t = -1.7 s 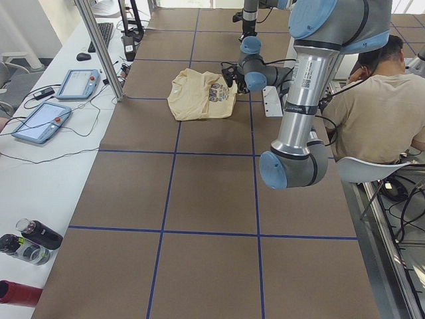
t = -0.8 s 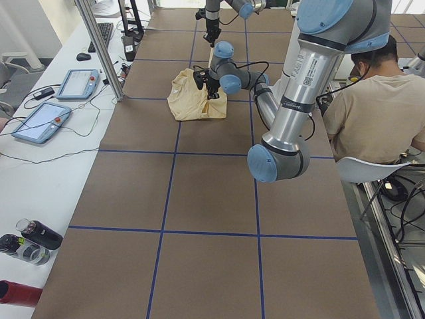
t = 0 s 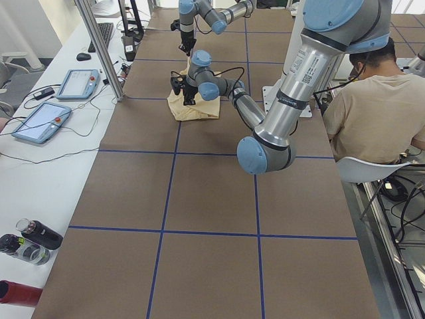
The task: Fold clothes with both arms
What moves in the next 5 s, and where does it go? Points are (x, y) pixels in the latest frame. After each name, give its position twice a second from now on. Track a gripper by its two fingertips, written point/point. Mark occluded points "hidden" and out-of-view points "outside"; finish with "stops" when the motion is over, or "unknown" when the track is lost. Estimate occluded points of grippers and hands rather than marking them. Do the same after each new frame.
robot's left gripper: (186, 104)/(186, 104) (177, 109)/(177, 109) (173, 115)/(173, 115) (171, 117)/(171, 117) (172, 118)/(171, 115) (171, 115)/(170, 110) (174, 109)/(172, 102) (176, 107)/(175, 100) (177, 110)/(175, 103) stops
robot's right gripper: (189, 56)/(189, 56) (184, 62)/(184, 62) (181, 65)/(181, 65) (180, 66)/(180, 66) (180, 68)/(180, 68) (176, 71)/(180, 67) (187, 63)/(193, 60) (205, 63)/(211, 61) (211, 70)/(217, 68) (212, 73)/(218, 71) (214, 72)/(215, 72)

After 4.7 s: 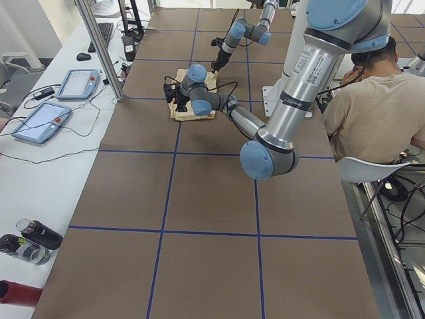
pale yellow shirt: (194, 95) (203, 92) (213, 89) (223, 85) (226, 86) (227, 86) (226, 87) (226, 87) (226, 87) (226, 87) (222, 90)
robot's left gripper: (177, 110)/(175, 104) (177, 111)/(176, 104) (180, 107)/(178, 100) (188, 101)/(186, 95) (199, 103)/(198, 96) (212, 106)/(210, 99) (223, 110)/(222, 103) (223, 111)/(222, 104) (222, 111)/(220, 105) stops
robot's right gripper: (213, 73)/(217, 72) (215, 71)/(215, 71) (231, 69)/(231, 68) (255, 69)/(256, 69) (261, 70)/(264, 69) (254, 65)/(264, 59) (238, 57)/(248, 51) (232, 55)/(242, 49) stops

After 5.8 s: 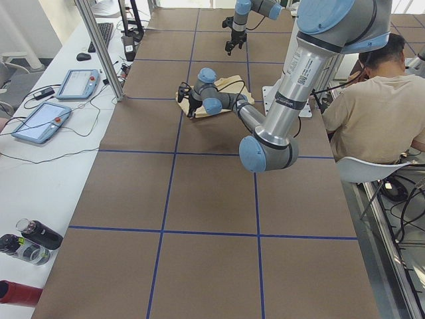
pale yellow shirt: (215, 97) (204, 103) stops
robot's left gripper: (189, 116)/(189, 116) (167, 113)/(167, 113) (165, 112)/(166, 107) (170, 112)/(171, 106) (170, 111)/(171, 105) (170, 111)/(171, 105) (170, 111)/(171, 105) (170, 111)/(171, 106) (178, 108)/(178, 101) (207, 109)/(205, 102) (228, 113)/(224, 107)
robot's right gripper: (230, 55)/(240, 49) (226, 62)/(236, 57) (228, 73)/(238, 70) (229, 82)/(240, 82) (226, 87)/(238, 88) (227, 90)/(238, 91) (230, 92)/(235, 92) (229, 91)/(230, 91) (229, 88)/(230, 88) (233, 86)/(233, 86) (233, 86)/(234, 86)

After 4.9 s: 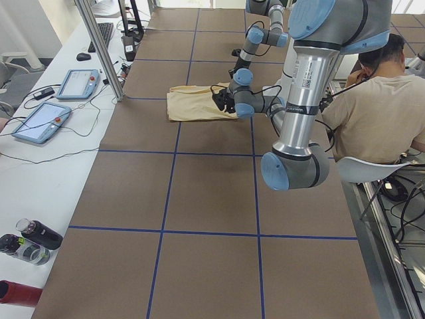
pale yellow shirt: (202, 103) (202, 103) (203, 102) (204, 102) (205, 102) (205, 102) (208, 100) (213, 96) (211, 97) (207, 98) (204, 99)
robot's left gripper: (225, 111)/(221, 105) (231, 115)/(227, 109) (237, 118)/(233, 112) (241, 119)/(237, 114) (241, 116)/(241, 116) (243, 113)/(243, 113) (245, 109)/(245, 109) (250, 96)/(250, 96) (232, 93)/(232, 93) (214, 96)/(214, 96) (204, 99)/(204, 99)
robot's right gripper: (233, 86)/(234, 86) (233, 86)/(234, 86) (233, 86)/(234, 86) (234, 85)/(234, 85) (234, 84)/(234, 85) (234, 84)/(234, 84) (237, 80)/(237, 80) (241, 70)/(242, 70) (227, 64)/(227, 65) (209, 70)/(209, 70) (196, 79)/(197, 79)

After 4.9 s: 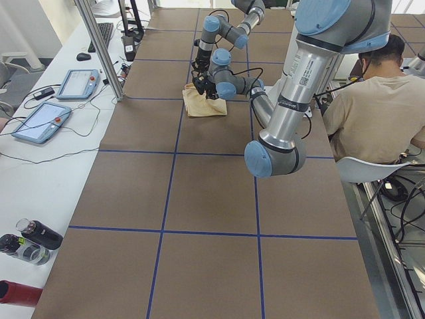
robot's left gripper: (208, 98)/(208, 98) (193, 103)/(193, 103) (178, 114)/(176, 109) (172, 116)/(170, 108) (170, 121)/(170, 112) (165, 146)/(169, 136) (167, 185)/(175, 174) (167, 206)/(177, 189) (168, 205)/(179, 184) (168, 199)/(180, 178) (170, 196)/(182, 175)
robot's right gripper: (199, 77)/(200, 77) (190, 82)/(190, 82) (176, 84)/(182, 83) (163, 72)/(175, 70) (166, 52)/(176, 48) (173, 24)/(178, 19) (188, 3)/outside (201, 3)/outside (202, 5)/(204, 0) stops

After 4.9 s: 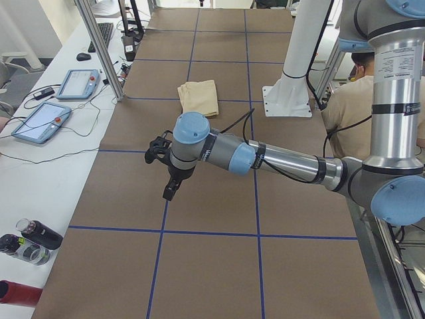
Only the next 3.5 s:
robot's left gripper: (170, 197)/(182, 176) (172, 195)/(184, 175) (173, 193)/(184, 173) (174, 191)/(186, 171) (173, 187)/(186, 167) (173, 199)/(184, 178) (172, 203)/(183, 181) (172, 206)/(183, 184)

